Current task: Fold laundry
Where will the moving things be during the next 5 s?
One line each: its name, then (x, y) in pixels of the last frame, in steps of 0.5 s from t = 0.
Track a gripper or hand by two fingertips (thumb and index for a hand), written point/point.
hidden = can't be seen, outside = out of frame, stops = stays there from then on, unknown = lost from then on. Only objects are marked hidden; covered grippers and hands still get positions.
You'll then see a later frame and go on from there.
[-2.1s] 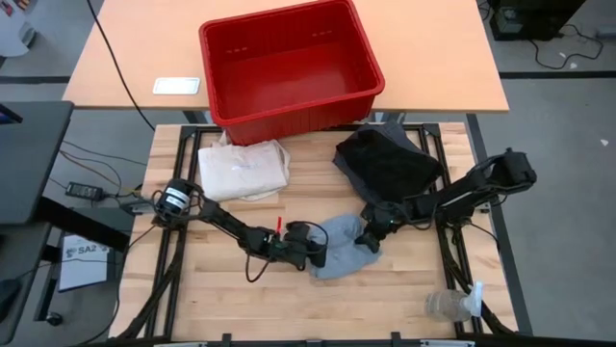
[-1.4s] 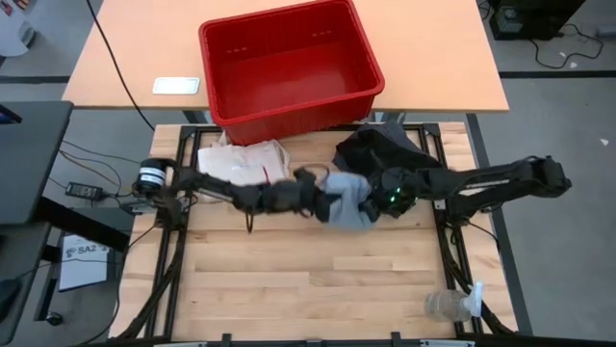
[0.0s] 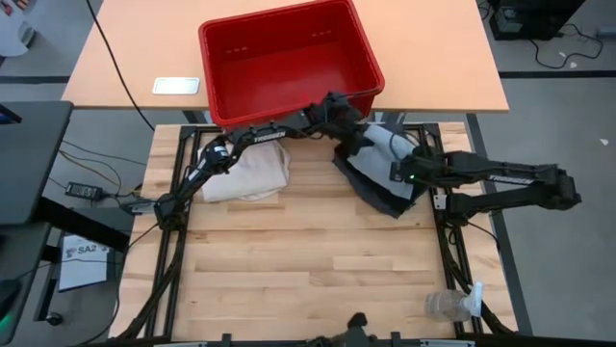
red plastic bin: (292, 70) (292, 70) (292, 70) (292, 70) (292, 70) (292, 70) (297, 81) stops
hand on the left: outside outside outside outside (257, 294)/(246, 280) (258, 310)/(245, 299) (264, 340)/(251, 329) (264, 334)/(250, 323) (246, 342)/(234, 331) (227, 327)/(212, 314) (207, 312)/(191, 298)
hand on the right: outside outside outside outside outside (356, 288)/(372, 280) (361, 310)/(375, 302) (364, 314)/(378, 305) (372, 315)/(386, 307) (383, 301)/(398, 292) (393, 287)/(411, 277)
robot's left gripper: (372, 141)/(373, 142) (364, 129)/(368, 135) (356, 97)/(360, 105) (317, 77)/(325, 80) (274, 71)/(285, 76) (267, 80)/(278, 86) (274, 114)/(283, 121) (275, 99)/(285, 107) (273, 96)/(282, 104) (224, 75)/(238, 80) (200, 76)/(220, 77)
robot's right gripper: (406, 173)/(407, 173) (404, 163)/(416, 168) (392, 141)/(404, 141) (381, 147)/(392, 146) (370, 78)/(380, 76) (334, 49)/(344, 46) (336, 89)/(344, 86) (335, 91)/(342, 88) (340, 92)/(348, 88) (368, 58)/(382, 53) (365, 60)/(380, 57)

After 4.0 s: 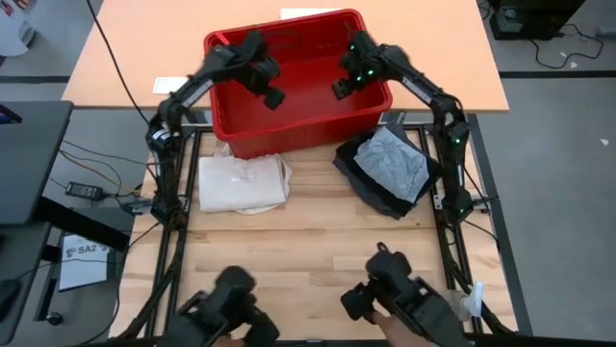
red plastic bin: (298, 82) (298, 82) (298, 82) (299, 81) (301, 69) (295, 35) (299, 40) (303, 44) (307, 50) (308, 55) (306, 63)
hand on the left: (246, 342)/(234, 331) (227, 327)/(212, 314) (207, 312)/(191, 298) (192, 296)/(175, 283) (193, 282)/(179, 273) (187, 284)/(173, 275) (191, 286)/(175, 276) (195, 287)/(178, 277) (199, 287)/(181, 277) (200, 285)/(182, 276) (194, 285)/(175, 275)
hand on the right: (372, 315)/(386, 307) (383, 301)/(398, 292) (393, 287)/(411, 277) (402, 274)/(421, 264) (405, 266)/(420, 259) (406, 264)/(420, 256) (412, 266)/(427, 257) (418, 269)/(434, 260) (420, 270)/(438, 260) (416, 267)/(434, 258) (415, 263)/(435, 255)
robot's left gripper: (273, 96)/(282, 104) (224, 75)/(238, 80) (200, 76)/(220, 77) (214, 78)/(230, 78) (227, 68)/(233, 68) (224, 24)/(229, 28) (222, 25)/(228, 27) (227, 45)/(232, 46) (227, 51)/(238, 53) (225, 49)/(236, 50) (215, 43)/(226, 44)
robot's right gripper: (340, 92)/(348, 88) (368, 58)/(382, 53) (365, 60)/(380, 57) (362, 65)/(372, 63) (364, 61)/(369, 60) (361, 50)/(366, 46) (362, 49)/(366, 46) (377, 55)/(381, 53) (378, 49)/(386, 48) (378, 48)/(386, 46) (375, 37)/(391, 35)

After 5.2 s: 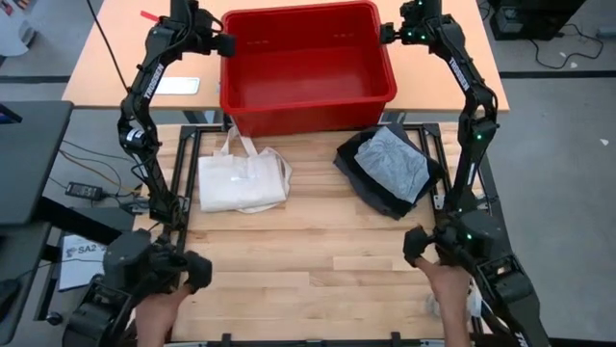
light blue folded garment: (391, 163) (391, 163) (391, 163) (388, 169) (379, 179) (364, 187) (349, 195) stops
black folded garment: (389, 171) (389, 171) (389, 171) (387, 173) (381, 178) (367, 188) (353, 198) stops
dark grey folded garment: (384, 171) (384, 171) (384, 171) (383, 172) (377, 177) (364, 186) (351, 196) stops
robot's left gripper: (218, 42)/(229, 44) (248, 40)/(257, 48) (300, 79)/(308, 87) (309, 128)/(317, 138) (287, 140)/(297, 150) (291, 152)/(298, 163) (305, 179)/(317, 192) (308, 207)/(329, 214) (305, 199)/(326, 204) (317, 190)/(337, 196) (329, 147)/(347, 158)
robot's right gripper: (380, 33)/(397, 32) (379, 64)/(390, 59) (397, 115)/(406, 108) (384, 166)/(393, 160) (363, 192)/(370, 187) (338, 199)/(344, 193) (368, 180)/(380, 169) (378, 174)/(387, 165) (374, 163)/(384, 157) (377, 162)/(387, 157) (378, 160)/(388, 156)

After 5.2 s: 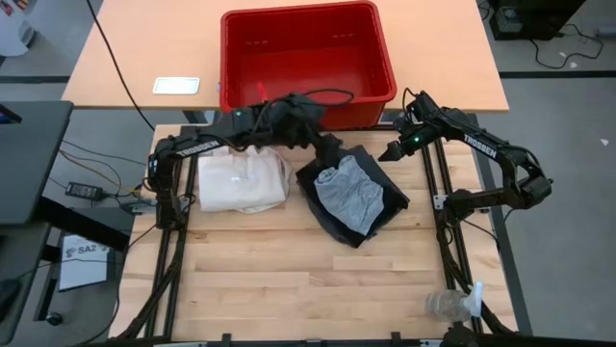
robot's left gripper: (326, 129)/(344, 143) (285, 159)/(299, 170) (294, 202)/(303, 202) (305, 213)/(319, 215) (315, 201)/(327, 201) (318, 198)/(329, 199) (327, 198)/(339, 200) (337, 198)/(341, 199) (335, 193)/(341, 193) (313, 205)/(325, 200) (318, 201)/(332, 195)
robot's right gripper: (378, 160)/(387, 156) (378, 161)/(388, 157) (376, 165)/(384, 161) (379, 174)/(388, 170) (376, 174)/(384, 165) (372, 181)/(382, 178) (366, 188)/(372, 186) (367, 194)/(368, 194) stops

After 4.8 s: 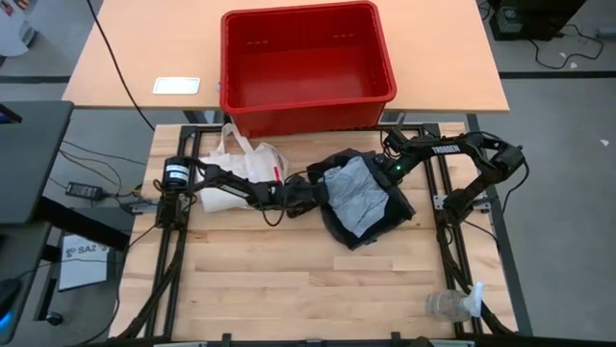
robot's left gripper: (318, 203)/(330, 197) (323, 203)/(338, 198) (311, 231)/(328, 229) (310, 244)/(326, 244) (314, 216)/(329, 219) (320, 205)/(335, 205) (318, 208)/(333, 210) (325, 215)/(340, 217) (328, 217)/(343, 215) (319, 217)/(335, 215) (327, 208)/(342, 207)

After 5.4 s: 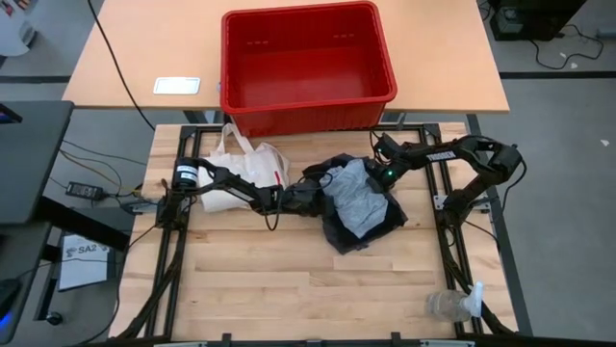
light blue folded garment: (355, 196) (352, 192) (355, 169) (364, 129) (353, 82) (325, 41) (306, 27) (294, 36) (305, 63) (302, 69) (294, 71)
black folded garment: (357, 202) (356, 200) (357, 180) (360, 142) (349, 95) (323, 53) (309, 42) (307, 52) (309, 70) (305, 74) (300, 75)
dark grey folded garment: (354, 203) (353, 201) (355, 185) (356, 147) (346, 103) (325, 63) (313, 51) (310, 57) (305, 71) (301, 74) (298, 74)
hand on the left: outside outside outside outside outside (294, 317)/(280, 307) (287, 300)/(274, 291) (274, 279)/(261, 270) (263, 289)/(247, 276) (246, 309)/(228, 296) (226, 331)/(208, 319)
hand on the right: outside outside outside outside outside (369, 309)/(380, 300) (361, 286)/(373, 278) (355, 253)/(368, 247) (366, 254)/(385, 247) (375, 281)/(395, 272) (383, 314)/(404, 302)
robot's left gripper: (332, 200)/(341, 200) (340, 196)/(344, 196) (342, 175)/(344, 174) (347, 140)/(350, 139) (336, 94)/(340, 93) (306, 58)/(309, 57) (292, 40)/(295, 38) (283, 57)/(290, 53) (272, 66)/(283, 64) (258, 77)/(272, 79) (247, 48)/(262, 54)
robot's right gripper: (360, 201)/(362, 201) (356, 200)/(357, 201) (358, 182)/(359, 183) (359, 151)/(359, 153) (351, 106)/(350, 108) (330, 70)/(330, 72) (314, 43)/(314, 46) (315, 40)/(317, 49) (335, 46)/(341, 54) (340, 44)/(347, 48) (334, 41)/(341, 42)

